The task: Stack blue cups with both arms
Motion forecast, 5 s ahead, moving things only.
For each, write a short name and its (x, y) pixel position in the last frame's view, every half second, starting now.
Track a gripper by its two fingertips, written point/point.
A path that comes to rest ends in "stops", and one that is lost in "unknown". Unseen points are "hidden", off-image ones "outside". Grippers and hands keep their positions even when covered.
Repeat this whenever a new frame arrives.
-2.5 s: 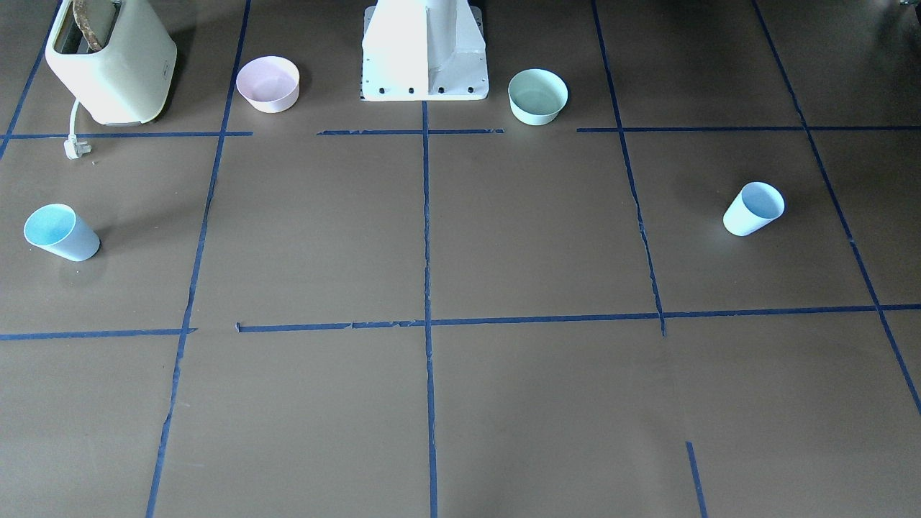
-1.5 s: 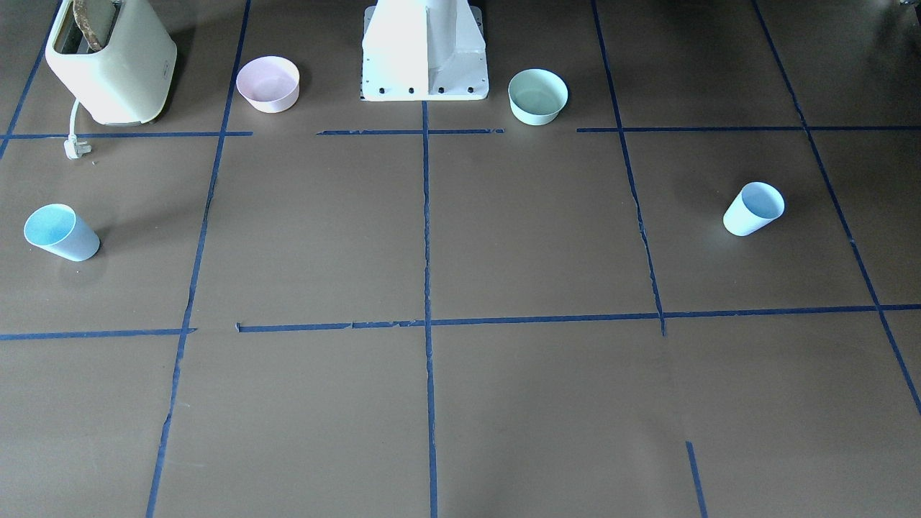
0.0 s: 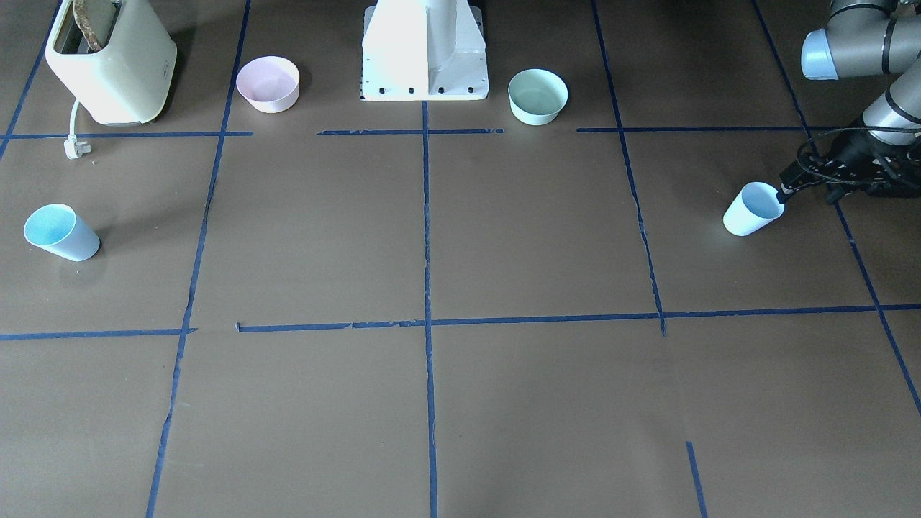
pale blue cup: (753, 209) (753, 209) (753, 209) (735, 214) (637, 222) (535, 228) (491, 230) (447, 232) (429, 233) stops
robot's left gripper: (821, 203)/(777, 202) (797, 204)/(754, 202) (771, 209)/(757, 209) (751, 214)/(750, 214) (667, 235)/(666, 235) (518, 225)/(515, 226) (443, 227)/(441, 227) (442, 230)/(439, 231) (468, 225)/(429, 227) (569, 200)/(513, 196) (789, 195)/(729, 183)

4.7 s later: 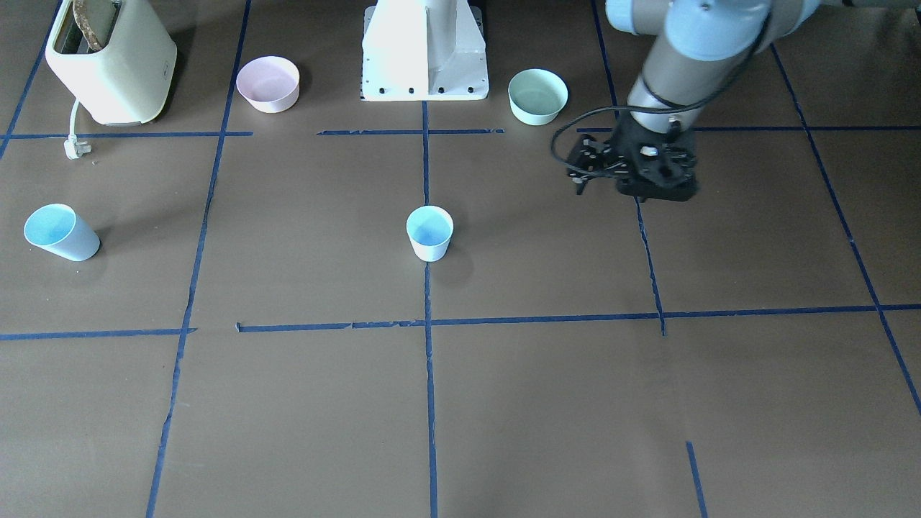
blue cup: (62, 233) (62, 233) (62, 233) (62, 233) (62, 233) (62, 233) (84, 240) (112, 248) (194, 251) (318, 240) (412, 207)
robot's left gripper: (634, 198)/(577, 191) (870, 184)/(810, 171) outside outside stops
robot's right gripper: outside outside outside (45, 233)/outside (59, 224)/(4, 232) (66, 231)/(19, 237) (59, 237)/(46, 239) (80, 245)/(78, 245) (167, 266)/(165, 266) (305, 243)/(303, 242) (404, 199)/(402, 198)

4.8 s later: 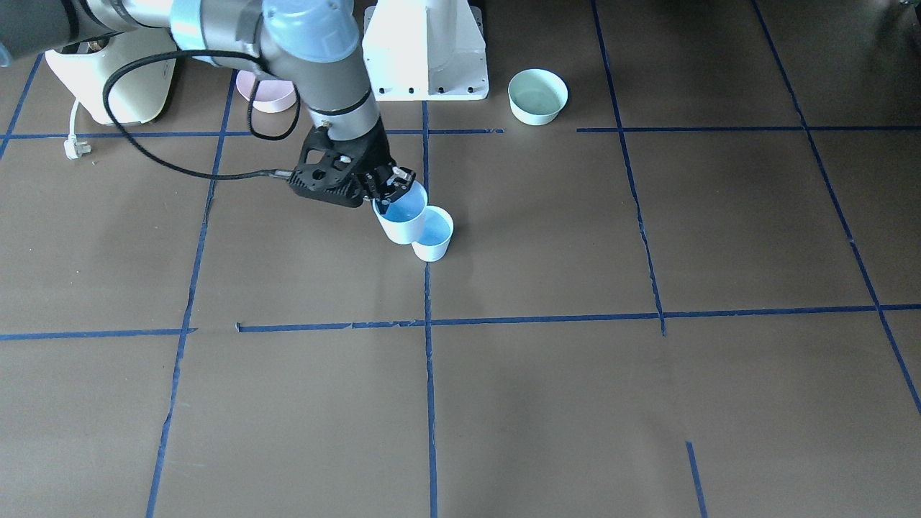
blue cup: (401, 213) (429, 197) (431, 207) (430, 220) (429, 230) stops
robot's right gripper: (379, 213)/(377, 212) (414, 194)/(412, 193) (417, 200)/(403, 196) (428, 204)/(376, 193) (303, 254)/(241, 251) (59, 265)/outside outside outside stops

